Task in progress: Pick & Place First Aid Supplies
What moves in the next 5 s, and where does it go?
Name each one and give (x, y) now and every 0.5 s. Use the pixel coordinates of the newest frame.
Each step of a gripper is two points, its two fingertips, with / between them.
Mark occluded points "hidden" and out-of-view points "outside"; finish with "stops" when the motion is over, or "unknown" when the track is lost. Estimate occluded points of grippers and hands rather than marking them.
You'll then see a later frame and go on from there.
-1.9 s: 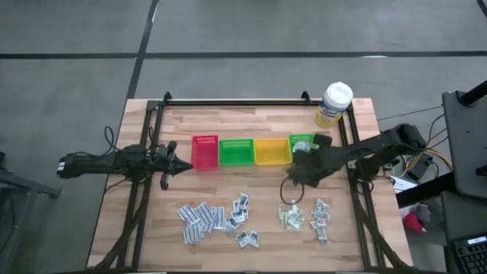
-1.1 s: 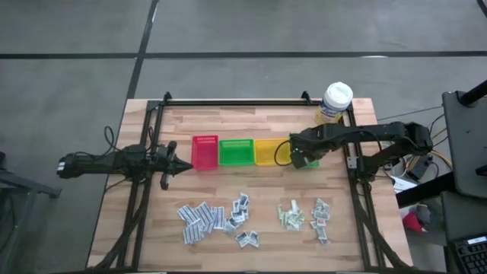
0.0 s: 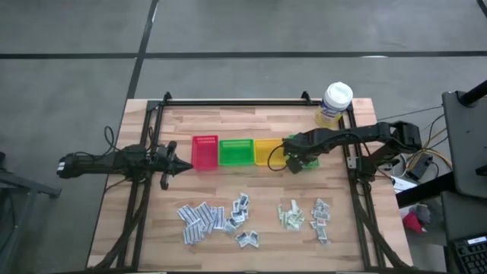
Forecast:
robot's right gripper: (304, 157)/(304, 157) (302, 158)/(305, 156) (281, 176)/(282, 174) (271, 213)/(270, 210) (265, 236)/(265, 233) (259, 238)/(259, 236) (257, 239)/(257, 234) (257, 239)/(258, 232) (257, 236)/(258, 230) (255, 231)/(256, 226) (260, 217)/(261, 215)

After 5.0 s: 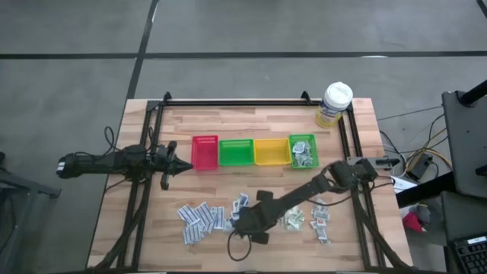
robot's right gripper: (260, 217)/(261, 215) (265, 209)/(265, 209) (282, 179)/(282, 179) (302, 160)/(302, 160) (319, 151)/(319, 151) (310, 147)/(310, 147) (305, 149)/(305, 149) (303, 151)/(303, 151) (301, 150)/(303, 149) (302, 150)/(306, 148) (286, 164)/(289, 162)

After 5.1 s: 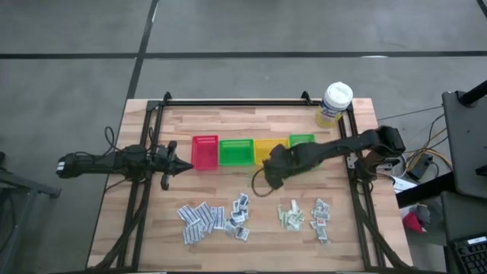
robot's right gripper: (282, 169)/(284, 167) (261, 190)/(263, 187) (254, 197)/(254, 193) (251, 199)/(252, 195) (246, 196)/(247, 190) (245, 197)/(246, 189) (245, 195)/(246, 188) (248, 195)/(249, 189) (253, 192)/(254, 186) stops

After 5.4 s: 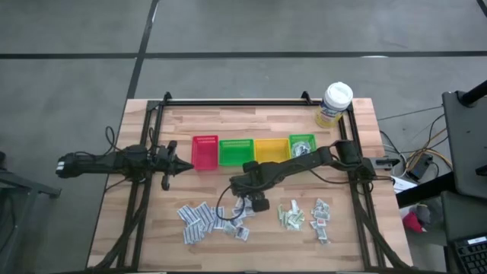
small white and blue packet: (245, 202) (245, 202) (245, 202) (245, 202) (244, 201) (241, 198) (239, 194) (244, 191) hidden hidden hidden
small white and blue packet: (240, 203) (240, 203) (240, 203) (240, 203) (237, 202) (231, 198) stops
small white and blue packet: (249, 211) (249, 211) (249, 211) (249, 211) (247, 209) (240, 205) stops
robot's right gripper: (252, 194)/(250, 185) (249, 194)/(247, 187) (251, 193)/(250, 187) (252, 192)/(251, 188) (251, 191)/(251, 189) (254, 189)/(254, 189) (272, 179)/(272, 179) (287, 181)/(287, 180) (294, 165)/(294, 165) (314, 152)/(314, 152) (311, 156)/(311, 156)

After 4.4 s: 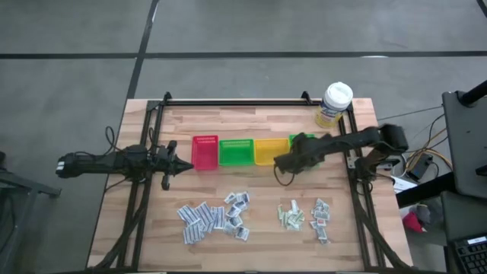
robot's right gripper: (314, 151)/(314, 151) (311, 156)/(311, 156) (308, 158)/(308, 158) (307, 158)/(309, 156) (308, 157)/(311, 154) (298, 151)/(298, 151) (271, 169)/(271, 169) (252, 192)/(252, 192) (246, 198)/(246, 196) (240, 201)/(239, 197) (235, 198)/(233, 192)

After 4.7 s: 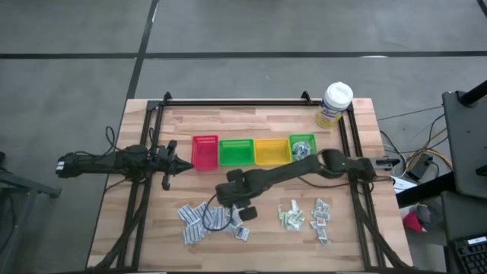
robot's right gripper: (237, 201)/(236, 196) (236, 196)/(234, 191) (236, 199)/(234, 193) (236, 198)/(234, 192) (236, 198)/(234, 193) (238, 199)/(236, 193) (236, 199)/(235, 193) (237, 198)/(235, 194) (235, 197)/(234, 195) (233, 194)/(233, 194) (234, 183)/(234, 183)

